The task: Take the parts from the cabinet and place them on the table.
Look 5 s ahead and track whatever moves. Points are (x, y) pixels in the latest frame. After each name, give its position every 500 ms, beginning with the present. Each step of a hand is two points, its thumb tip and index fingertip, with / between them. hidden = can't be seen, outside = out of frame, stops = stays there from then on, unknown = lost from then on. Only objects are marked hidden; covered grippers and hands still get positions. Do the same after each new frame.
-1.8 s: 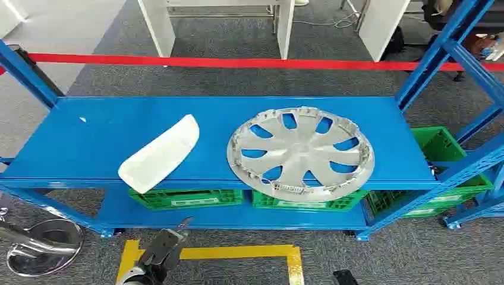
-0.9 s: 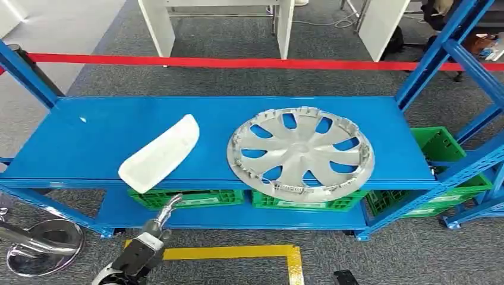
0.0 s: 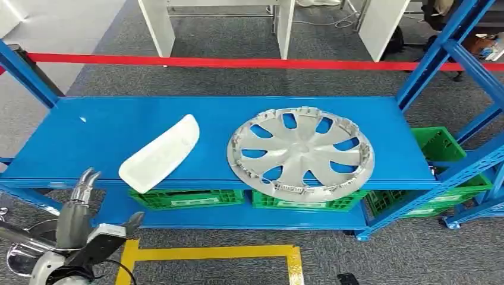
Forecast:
white curved mirror cover: (160, 155) (160, 155) (160, 155) (160, 155) (160, 155) (161, 156) (167, 155) (160, 148) (117, 122) (89, 103) (89, 104)
left robot hand: (143, 213)/(101, 172) (134, 208)/(95, 169) (137, 200)/(109, 163) (141, 195)/(125, 158) (147, 191)/(143, 155) (158, 187)/(169, 165) (168, 180)/(178, 173) (161, 171)/(162, 166) (126, 153)/(123, 146) (105, 141)/(102, 134) (103, 139)/(100, 132)

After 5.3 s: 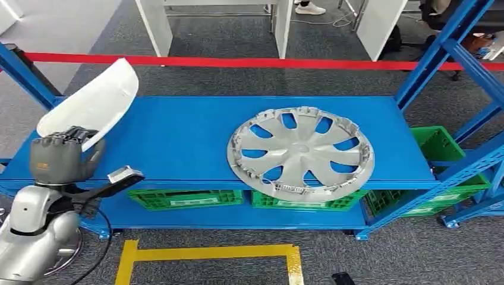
white curved mirror cover: (91, 107) (61, 115) (45, 121) (44, 123) (39, 123) (37, 119) (36, 115) stops
left robot hand: (102, 139)/(99, 131) (76, 148)/(72, 140) (60, 155)/(56, 147) (58, 157)/(54, 149) (53, 156)/(48, 148) (51, 152)/(46, 144) (49, 148)/(44, 140) (50, 147)/(44, 139) (47, 145)/(42, 137) (48, 142)/(41, 134) (50, 142)/(44, 133)

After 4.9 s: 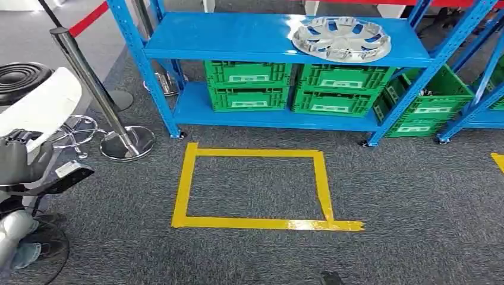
white curved mirror cover: (33, 113) (35, 113) (29, 114) (19, 116) (16, 116) (18, 119) (18, 120) (18, 120) (20, 119) (19, 118) (11, 122)
left robot hand: (49, 142)/(43, 133) (51, 141)/(45, 133) (44, 142)/(39, 134) (32, 145)/(27, 136) (30, 145)/(24, 136) (31, 147)/(26, 138) (31, 147)/(26, 139) (31, 148)/(26, 139) (33, 146)/(27, 138) (32, 145)/(27, 137) (25, 148)/(19, 140)

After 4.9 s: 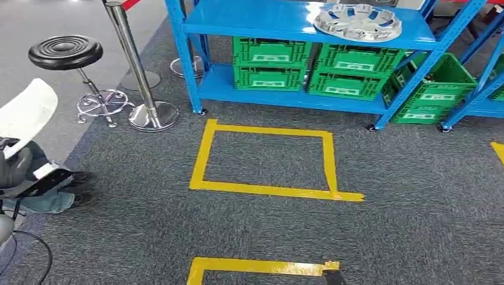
white curved mirror cover: (12, 122) (10, 123) (12, 122) (22, 120) (40, 116) (59, 112) (73, 109) (70, 109) (67, 109) (63, 102) (59, 95)
left robot hand: (25, 148)/(20, 139) (24, 149)/(18, 141) (27, 149)/(21, 141) (37, 148)/(32, 139) (54, 144)/(49, 135) (71, 140)/(66, 131) (85, 137)/(79, 128) (82, 137)/(76, 128) (79, 137)/(73, 128) (76, 133)/(69, 125) (72, 128)/(65, 120)

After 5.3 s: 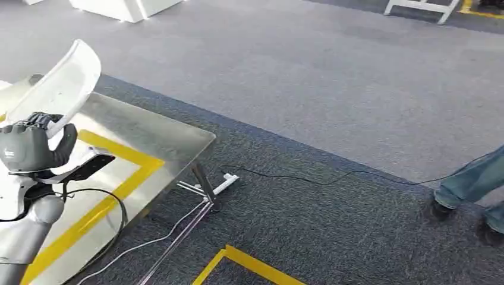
white curved mirror cover: (56, 91) (51, 89) (52, 87) (52, 85) (53, 83) (56, 84) (65, 84) (79, 93) (85, 111) (99, 122) (107, 134)
left robot hand: (70, 124)/(63, 117) (66, 122)/(59, 114) (67, 120)/(60, 112) (67, 118)/(61, 110) (68, 117)/(61, 109) (69, 118)/(63, 110) (77, 118)/(72, 110) (87, 122)/(86, 112) (93, 130)/(94, 120) (97, 135)/(101, 125) (104, 143)/(93, 107)

